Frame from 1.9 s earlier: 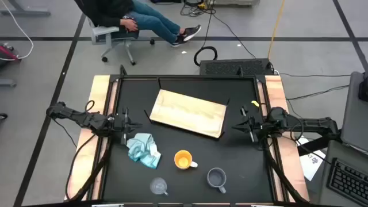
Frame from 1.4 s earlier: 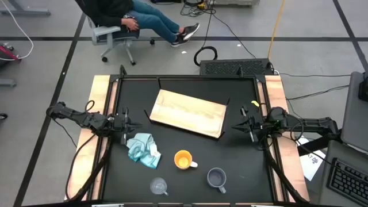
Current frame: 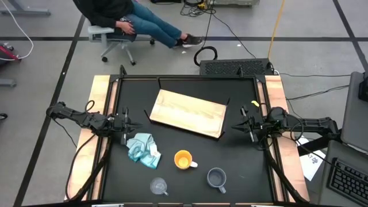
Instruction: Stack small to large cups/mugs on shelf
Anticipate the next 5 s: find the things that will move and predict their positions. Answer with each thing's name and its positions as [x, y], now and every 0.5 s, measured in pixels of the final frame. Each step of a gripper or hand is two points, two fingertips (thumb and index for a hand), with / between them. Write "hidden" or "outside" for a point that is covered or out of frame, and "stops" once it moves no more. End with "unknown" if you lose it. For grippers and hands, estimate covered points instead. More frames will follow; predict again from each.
left gripper: [142, 125]/[142, 126] [142, 125]/[142, 126] [142, 124]/[142, 125] [140, 123]/[140, 125] [138, 125]/[138, 126] [138, 129]/[138, 131] [143, 138]/[143, 139] [147, 145]/[147, 147] [151, 150]/[150, 151] [153, 154]/[152, 155] [156, 157]/[155, 158]

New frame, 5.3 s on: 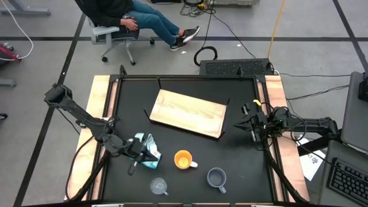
left gripper: [158, 159]/[158, 160] [158, 166]/[157, 167] [161, 174]/[157, 177] [163, 176]/[157, 183] [163, 177]/[157, 184] [162, 178]/[156, 185] [163, 178]/[156, 185] [164, 179]/[157, 186] [164, 181]/[157, 187] [163, 181]/[157, 186] [161, 182]/[157, 185]

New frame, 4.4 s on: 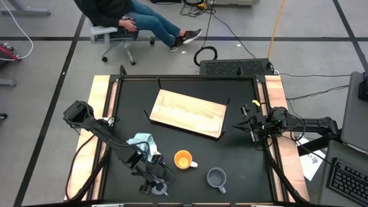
small clear plastic cup: [159, 186] [158, 188] [158, 189] [157, 185] [154, 175] [151, 165] [144, 157] [140, 153] stops
left gripper: [163, 181]/[157, 186] [161, 182]/[157, 185] [159, 182]/[157, 184] [158, 179]/[156, 181] [157, 169]/[155, 171] [155, 158]/[153, 160] [149, 149]/[147, 151] [144, 145]/[142, 146] [142, 144]/[141, 146] stops
seated person's hand: [135, 23]/[136, 28] [136, 22]/[137, 27] [135, 22]/[137, 28] [130, 27]/[132, 32] [126, 30]/[128, 35] [123, 28]/[125, 33] [119, 22]/[120, 27] [128, 21]/[130, 26] [130, 23]/[132, 28] [123, 27]/[125, 32] [116, 30]/[118, 35]

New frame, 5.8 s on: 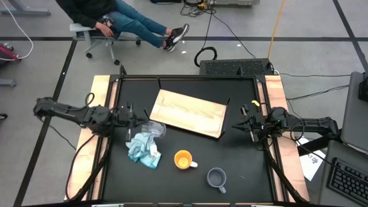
small clear plastic cup: [154, 130] [163, 117] [168, 107] [167, 105] [167, 108] [166, 112] [166, 113] [166, 114] [168, 116] stops
left gripper: [149, 120]/[149, 122] [161, 107]/[160, 109] [168, 97]/[167, 99] [170, 95]/[168, 97] [171, 99]/[169, 101] [170, 102]/[168, 104] [170, 104]/[168, 105] stops
seated person's hand: [110, 30]/[113, 35] [114, 30]/[117, 35] [120, 31]/[122, 36] [128, 31]/[130, 37] [134, 31]/[136, 37] [132, 31]/[134, 37] [124, 31]/[126, 36] [116, 30]/[118, 36] [112, 30]/[114, 36] [114, 30]/[115, 36] [116, 30]/[118, 36]

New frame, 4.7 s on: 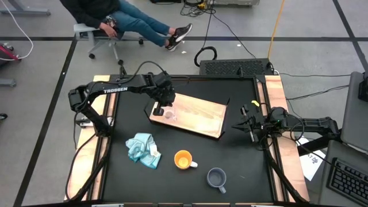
seated person's hand: [114, 30]/[116, 36] [117, 30]/[120, 36] stops

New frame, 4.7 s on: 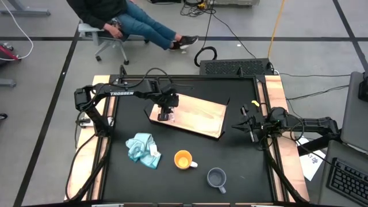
left gripper: [174, 112]/[171, 112] [173, 112]/[169, 113] [173, 112]/[168, 114] [173, 113]/[167, 114] [165, 108]/[160, 110] [149, 106]/[146, 108] [136, 110]/[136, 112] [138, 114]/[138, 116] [143, 120]/[143, 121] [146, 125]/[146, 127] [145, 129]/[145, 130]

